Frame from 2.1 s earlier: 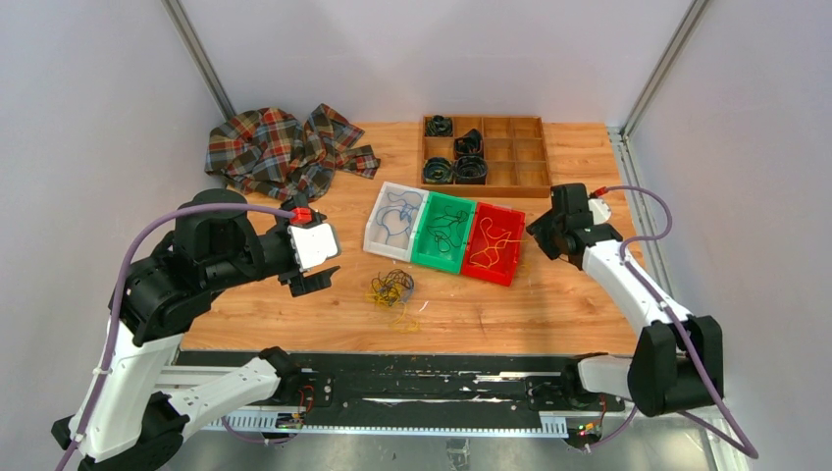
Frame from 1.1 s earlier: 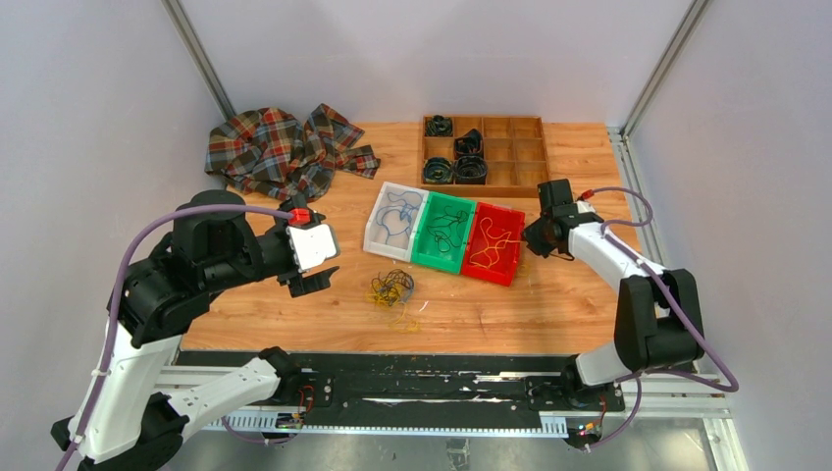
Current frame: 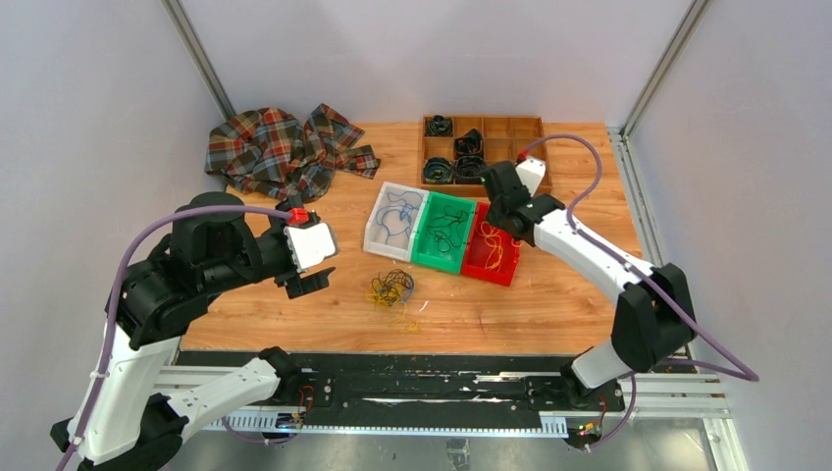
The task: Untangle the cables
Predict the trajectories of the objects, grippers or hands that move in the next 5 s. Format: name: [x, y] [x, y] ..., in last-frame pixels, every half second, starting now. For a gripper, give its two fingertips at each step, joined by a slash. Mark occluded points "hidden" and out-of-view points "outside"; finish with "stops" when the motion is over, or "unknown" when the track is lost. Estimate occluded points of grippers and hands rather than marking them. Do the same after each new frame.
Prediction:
yellow cable: [391, 297] [391, 297] [391, 297] [391, 297] [391, 297] [391, 297] [389, 296] [377, 298] [368, 297] [367, 285] [368, 277]
blue cable: [397, 288] [397, 288] [397, 288] [397, 288] [397, 288] [398, 288] [394, 290] [382, 296] [369, 294] [367, 282] [372, 278]
yellow and black cable tangle: [391, 289] [391, 289] [391, 289] [391, 289] [392, 289] [392, 289] [389, 289] [374, 292] [367, 291] [368, 281] [377, 279]
robot's left gripper: [322, 221]/[337, 266] [324, 228]/[339, 272] [328, 250]/[347, 285] [345, 277]/[359, 309] [363, 288]/[367, 312] [371, 293]/[373, 302] [371, 289]/[371, 289] [365, 279]/[365, 279] stops
robot's right gripper: [498, 216]/[499, 216] [487, 230]/[488, 230] [486, 207]/[516, 214] [477, 236]/[507, 235] [466, 241]/[493, 235] [459, 245]/[475, 239] [439, 257]/[456, 247] [372, 278]/[389, 257] [357, 272]/[374, 251] [358, 265]/[377, 246] [379, 269]/[394, 256]

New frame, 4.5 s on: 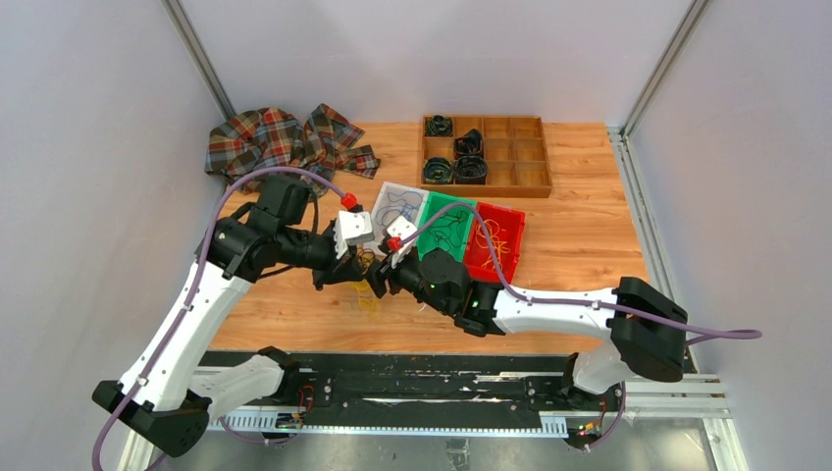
yellow cable: [367, 285] [368, 278] [370, 270] [336, 231] [341, 249] [345, 266] [346, 270] [350, 266] [358, 255] [355, 234] [338, 211]
blue cable: [367, 282] [371, 278] [376, 274] [338, 236] [351, 247] [350, 271] [353, 278] [359, 276] [368, 259] [363, 240] [349, 224]
yellow and black cable tangle: [368, 281] [376, 279] [385, 277] [352, 249] [368, 267] [360, 286] [359, 288] [364, 282] [374, 277] [385, 284] [396, 290]
robot's left gripper: [364, 278]/[364, 278] [360, 276]/[360, 276] [349, 241]/[349, 241] [312, 171]/[312, 171] [321, 207]/[321, 207] [332, 229]/[332, 229] [336, 236]/[336, 236] [342, 245]/[342, 245] [338, 233]/[338, 233] [319, 196]/[319, 196] [284, 140]/[284, 140]
robot's right gripper: [358, 266]/[377, 246] [378, 269]/[394, 256] [397, 282]/[411, 272] [415, 298]/[424, 292] [396, 281]/[421, 264] [352, 247]/[378, 222] [332, 236]/[355, 212] [333, 229]/[345, 218] [358, 241]/[365, 235] [372, 265]/[376, 261] [383, 277]/[384, 276]

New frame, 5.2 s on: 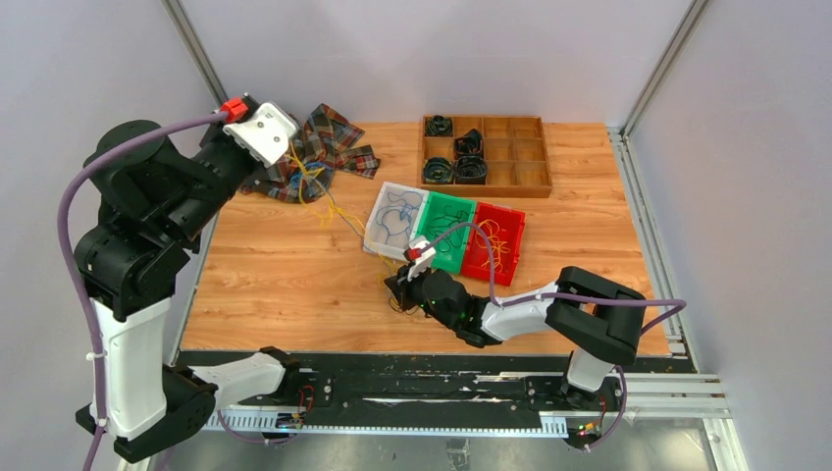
yellow cable: [328, 202] [252, 131] [275, 150] [299, 171] [300, 170] [294, 162] [307, 170] [328, 204] [337, 235] [413, 237] [490, 235]
blue cable: [343, 217] [323, 213] [327, 240] [332, 267] [342, 285] [353, 301] [368, 304] [372, 300] stops
robot's left gripper: [271, 116]/[271, 116] [186, 40]/[186, 40] [197, 53]/[197, 53] [270, 119]/[270, 119] [277, 129]/[277, 129] [251, 111]/[251, 111] [269, 122]/[269, 122] [306, 169]/[306, 169] [330, 200]/[330, 200] [321, 197]/[348, 241] [317, 211]/[342, 254]
robot's right gripper: [386, 279]/[386, 279] [393, 288]/[394, 288] [386, 290]/[396, 283] [342, 267]/[357, 248] [335, 280]/[341, 272] [353, 289]/[356, 286] [349, 288]/[367, 269] [349, 237]/[373, 205] [332, 232]/[339, 218] [415, 195]/[416, 194] [497, 193]/[498, 193]

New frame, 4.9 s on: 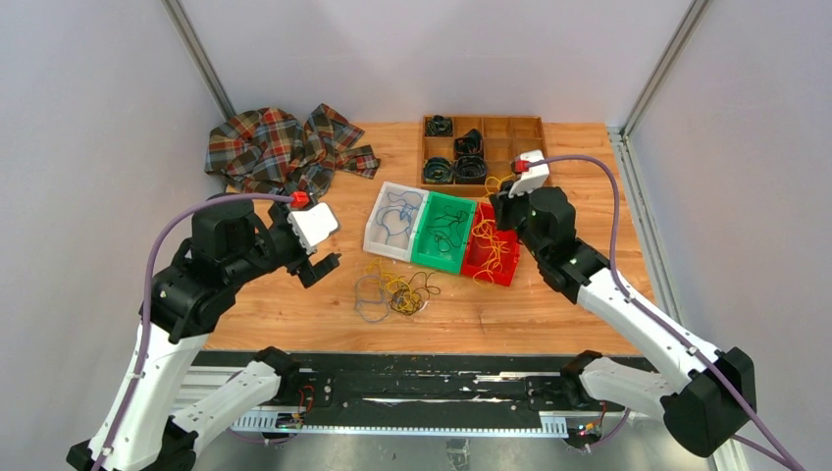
yellow cable: [490, 234] [490, 239] [490, 244] [490, 247] [491, 249] [491, 251] [491, 251] [491, 251] [491, 249] [491, 244] [490, 239]
blue cable: [372, 298] [372, 298] [372, 298] [372, 298] [372, 298] [372, 298] [372, 298] [372, 300] [369, 298] [360, 286] [349, 271]
yellow and black cable tangle: [406, 293] [406, 293] [406, 293] [406, 293] [406, 293] [406, 293] [406, 293] [406, 293] [406, 293] [384, 290] [356, 286]
robot's left gripper: [318, 210]/[342, 253] [316, 214]/[340, 256] [315, 213]/[339, 255] [311, 210]/[337, 251] [311, 211]/[336, 251] [321, 228]/[343, 268] [347, 269]/[359, 301] [355, 271]/[370, 291] [363, 284]/[363, 286] [354, 253]/[354, 253] [347, 241]/[347, 241]
robot's right gripper: [492, 195]/[493, 195] [516, 165]/[517, 165] [509, 214]/[510, 214] [498, 232]/[511, 231] [494, 224]/[499, 224] [491, 231]/[497, 230] [479, 225]/[500, 222] [473, 230]/[488, 227] [471, 226]/[479, 224] [429, 240]/[445, 232] [359, 264]/[377, 243]

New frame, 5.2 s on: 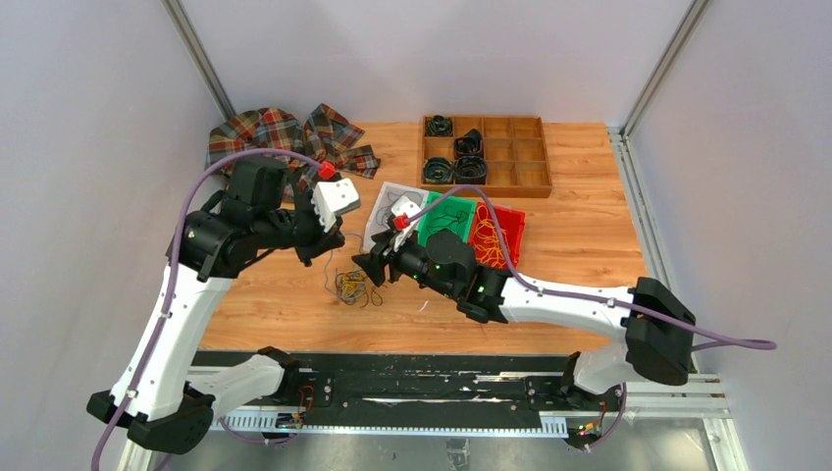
blue cable: [345, 269] [347, 260] [366, 222] [385, 212] [394, 217] stops
robot's left gripper: [345, 242]/[345, 242] [341, 224]/[341, 224] [360, 187]/[360, 187] [375, 164]/[375, 164] [382, 180]/[382, 180] [390, 193]/[390, 193] [398, 210]/[398, 210] [386, 190]/[404, 213] [362, 193]/[382, 223] [343, 267]/[353, 294] [352, 281]/[352, 282]
robot's right gripper: [353, 257]/[370, 238] [367, 272]/[386, 253] [428, 251]/[454, 237] [455, 248]/[481, 239] [460, 249]/[486, 241] [463, 251]/[488, 244] [472, 250]/[497, 244] [473, 251]/[498, 245] [470, 251]/[502, 243] [463, 259]/[491, 247] [462, 264]/[484, 253]

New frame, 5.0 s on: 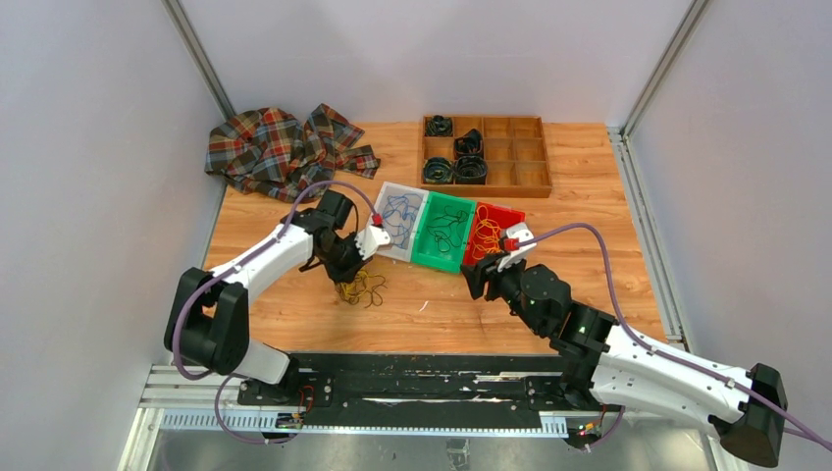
yellow and black cable tangle: [359, 288] [354, 285] [359, 286] [360, 285] [360, 309] [360, 316] [360, 316] [360, 316] [361, 313] [375, 276] [375, 288]
robot's left gripper: [352, 280]/[352, 281] [351, 271]/[351, 271] [354, 273]/[354, 273] [356, 273]/[356, 273] [352, 263]/[356, 282] [355, 299]/[358, 316] [361, 262]/[364, 282] [364, 267]/[363, 286] [365, 277]/[365, 277] [366, 244]/[366, 244] [373, 251]/[373, 251]
robot's right gripper: [463, 263]/[484, 254] [435, 270]/[459, 256] [373, 263]/[390, 247] [368, 260]/[371, 257] [377, 256]/[378, 255] [413, 268]/[416, 266] [427, 273]/[434, 267] [442, 282]/[452, 274] [444, 289]/[451, 283] [411, 272]/[424, 260] [371, 256]/[383, 242]

